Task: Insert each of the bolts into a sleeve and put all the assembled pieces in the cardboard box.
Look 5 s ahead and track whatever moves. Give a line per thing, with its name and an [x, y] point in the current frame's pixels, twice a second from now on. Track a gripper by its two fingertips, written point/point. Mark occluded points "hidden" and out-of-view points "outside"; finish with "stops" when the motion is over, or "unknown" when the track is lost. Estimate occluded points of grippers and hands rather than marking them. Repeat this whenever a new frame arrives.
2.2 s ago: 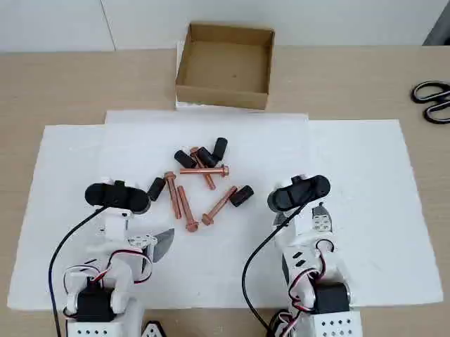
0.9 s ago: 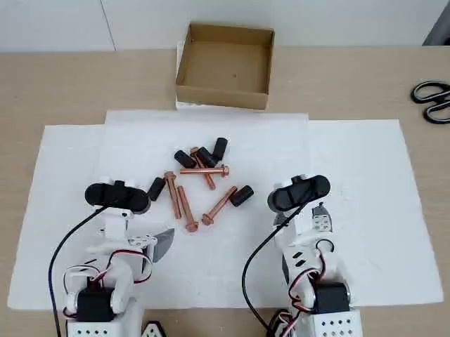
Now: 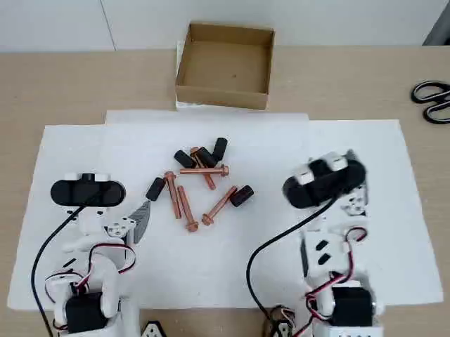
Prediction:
left gripper: [100, 199]/[150, 200] [99, 199]/[149, 199] [67, 177]/[122, 173] [107, 179]/[157, 181] [116, 177]/[165, 180] [116, 177]/[165, 179] [116, 177]/[165, 179] [116, 177]/[165, 179] [117, 179]/[167, 181] stops
right gripper: [300, 171]/[351, 150] [325, 116]/[370, 109] [311, 121]/[354, 126] [249, 154]/[285, 154] [238, 169]/[273, 166] [224, 176]/[256, 168] [223, 178]/[255, 175] [226, 180]/[258, 184] [229, 193]/[257, 201] [232, 193]/[252, 198] [237, 192]/[252, 195]

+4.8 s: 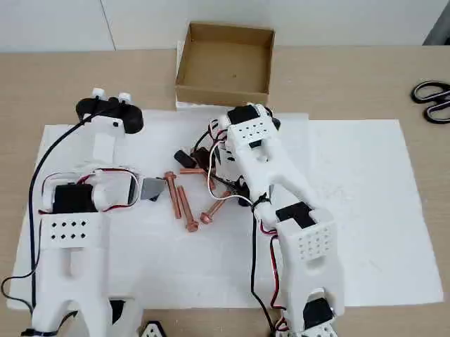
black sleeve: [244, 194] [245, 194] [253, 180] [272, 170] [277, 168] stops
left gripper: [117, 179]/[167, 181] [117, 184]/[166, 187] [117, 184]/[166, 187] [117, 178]/[165, 179] [130, 180]/[176, 183] [146, 183]/[191, 191] [155, 189]/[198, 191] [162, 195]/[204, 190] [161, 195]/[202, 184] [158, 190]/[184, 180] [158, 185]/[180, 177]
right gripper: [236, 192]/[252, 196] [237, 192]/[252, 194] [245, 179]/[261, 180] [265, 170]/[280, 170] [270, 168]/[285, 168] stops

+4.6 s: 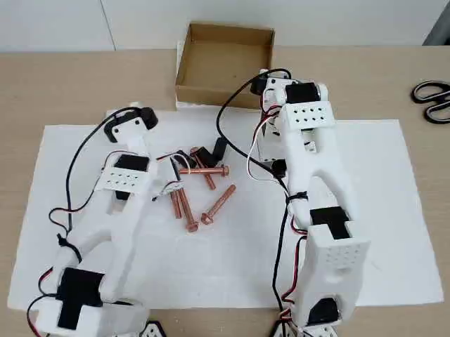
copper bolt: [173, 194] [173, 194] [173, 194] [173, 194] [173, 194] [173, 194] [173, 194] [173, 194] [172, 193] [170, 185] [169, 167]
left gripper: [157, 188]/[180, 179] [158, 185]/[180, 177] [159, 181]/[179, 174] [160, 181]/[180, 175] [163, 182]/[182, 177] [165, 184]/[184, 179] [166, 185]/[183, 181] [167, 185]/[180, 181] [167, 184]/[177, 181] [165, 175]/[175, 173] [164, 156]/[174, 154]

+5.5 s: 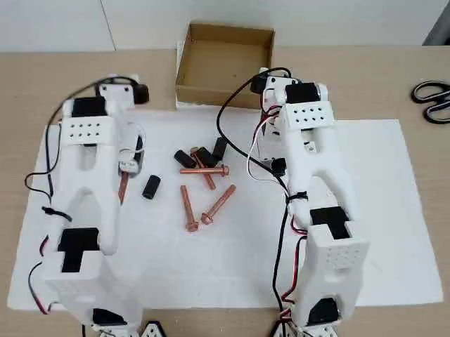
black sleeve: [279, 167] [279, 167] [279, 167] [279, 167] [279, 167] [292, 173] [305, 180] [318, 186] [293, 172] [264, 175] [245, 187]
copper bolt: [124, 180] [131, 188] [132, 189] [134, 190] [136, 176] [135, 170] [133, 164] [131, 159] [159, 116] [171, 86] [205, 123]
left gripper: [122, 167]/[133, 168] [129, 176]/[139, 177] [130, 177]/[140, 178] [131, 177]/[141, 178] [134, 162]/[144, 164] [131, 156]/[142, 158] [129, 150]/[139, 151] [126, 144]/[137, 145] [154, 104]/[168, 104] [166, 77]/[182, 76] [200, 115]/[214, 114]
right gripper: [271, 166]/[287, 168] [271, 166]/[287, 168] [271, 166]/[287, 168] [271, 166]/[287, 168] [271, 166]/[287, 168] [283, 171]/[301, 171] [294, 175]/[315, 173] [305, 180]/[328, 176] [282, 168]/[303, 164] [253, 172]/[272, 168] [236, 186]/[253, 180]

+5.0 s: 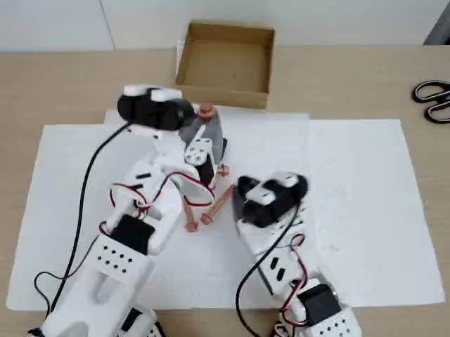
black sleeve: [245, 187] [240, 192] [240, 192] [240, 192] [239, 193] [239, 193] [239, 194] [238, 194] hidden hidden [250, 191]
copper bolt: [205, 123] [222, 150] [223, 155] [223, 155] [226, 157] [226, 157] [227, 162] [228, 166] [232, 183] [239, 189] [248, 186]
left gripper: [200, 115]/[214, 114] [216, 143]/[231, 144] [216, 148]/[231, 149] [216, 148]/[231, 149] [219, 150]/[234, 150] [219, 150]/[234, 150] [220, 155]/[235, 156] [221, 159]/[236, 160] [226, 165]/[247, 171] [208, 167]/[238, 176] [173, 165]/[213, 177]
right gripper: [236, 186]/[253, 180] [231, 192]/[247, 185] [231, 192]/[247, 185] [231, 192]/[247, 185] [230, 192]/[246, 185] [230, 192]/[246, 185] [230, 193]/[246, 186] [229, 194]/[245, 187] [229, 194]/[246, 187] [233, 192]/[250, 186] [240, 188]/[257, 183]

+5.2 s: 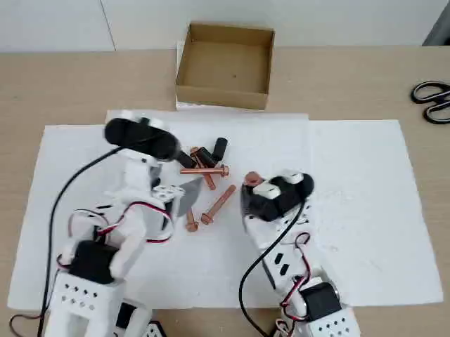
black sleeve: [250, 191] hidden hidden hidden hidden hidden hidden [264, 74] stops
copper bolt: [252, 185] hidden hidden hidden [241, 44] hidden hidden [264, 75] stops
left gripper: [159, 164]/[203, 177] [82, 185]/[127, 185] [35, 202]/[79, 194] [33, 209]/[76, 202] [34, 211]/[77, 204] [34, 211]/[77, 204] [21, 225]/[62, 214] [1, 253]/[35, 236] [1, 272]/[26, 253] [0, 286]/[19, 267] [0, 286]/[19, 267]
right gripper: [243, 187]/[260, 183] [264, 102]/[282, 96] [265, 45]/[282, 39] [243, 41]/[259, 37] [238, 46]/[262, 39] [230, 38]/[267, 26] [202, 44]/[241, 36] [171, 75]/[209, 73] [150, 99]/[186, 98] [133, 122]/[168, 121] [136, 133]/[169, 133]

